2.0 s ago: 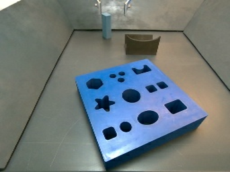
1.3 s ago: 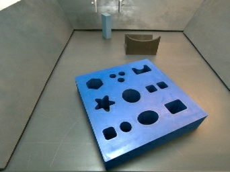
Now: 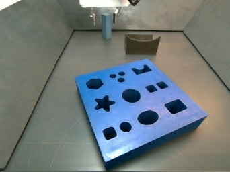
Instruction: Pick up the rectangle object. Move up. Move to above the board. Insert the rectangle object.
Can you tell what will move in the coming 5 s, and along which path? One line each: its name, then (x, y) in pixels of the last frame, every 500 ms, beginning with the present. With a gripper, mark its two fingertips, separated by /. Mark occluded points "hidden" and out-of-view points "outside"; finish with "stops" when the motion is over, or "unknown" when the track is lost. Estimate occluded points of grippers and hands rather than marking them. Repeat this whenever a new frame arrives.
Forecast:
light blue rectangular block: (106, 26) (106, 26) (103, 27) (103, 27) (103, 27) (103, 27) (105, 26) (104, 21) (103, 15) (101, 6) (100, 1)
gripper: (114, 23)/(97, 24) (114, 24)/(97, 25) (108, 28)/(98, 29) (106, 29)/(99, 29) (107, 29)/(99, 29) (108, 29)/(100, 30) (109, 29)/(101, 30) (109, 28)/(101, 29) (108, 20)/(99, 21) (106, 6)/(97, 7) outside

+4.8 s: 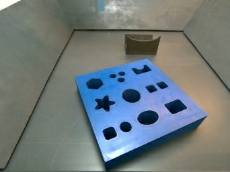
light blue rectangular block: (100, 1) (99, 0) (99, 5) (102, 15) (106, 23) (106, 25) (105, 30) (105, 37) (117, 54) (133, 70) (146, 79)
gripper: outside outside (107, 1)/(94, 0) (113, 18)/(96, 17) (117, 26)/(99, 25) (119, 29)/(101, 27) (116, 37)/(99, 33) (114, 46)/(99, 41) (128, 63)/(112, 57) (147, 82)/(129, 74) (160, 91)/(140, 82)

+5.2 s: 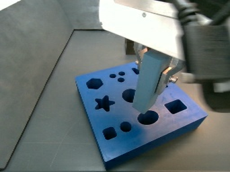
light blue rectangular block: (151, 82) (147, 82) (148, 82) (161, 81) (175, 82) (189, 84) (193, 80) (184, 84) (181, 91) (182, 91) (187, 91)
gripper: (162, 92)/(143, 82) (156, 94)/(140, 83) (157, 94)/(141, 82) (173, 92)/(156, 81) (188, 96)/(170, 86) (199, 93)/(180, 84) (202, 90)/(185, 81) (194, 95)/(179, 85) (192, 100)/(177, 90) (192, 102)/(177, 91) (199, 99)/(183, 89)

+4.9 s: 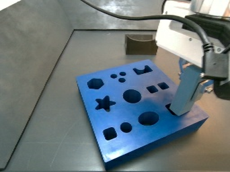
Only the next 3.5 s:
light blue rectangular block: (187, 90) (185, 93) (181, 92) (185, 87) (183, 90) (183, 90) (183, 90) (180, 100)
gripper: (198, 100)/(182, 90) (196, 103)/(181, 92) (192, 103)/(177, 92) (196, 98)/(181, 87) (193, 101)/(178, 90) (193, 101)/(178, 90) (193, 101)/(179, 90) (191, 108)/(177, 96)

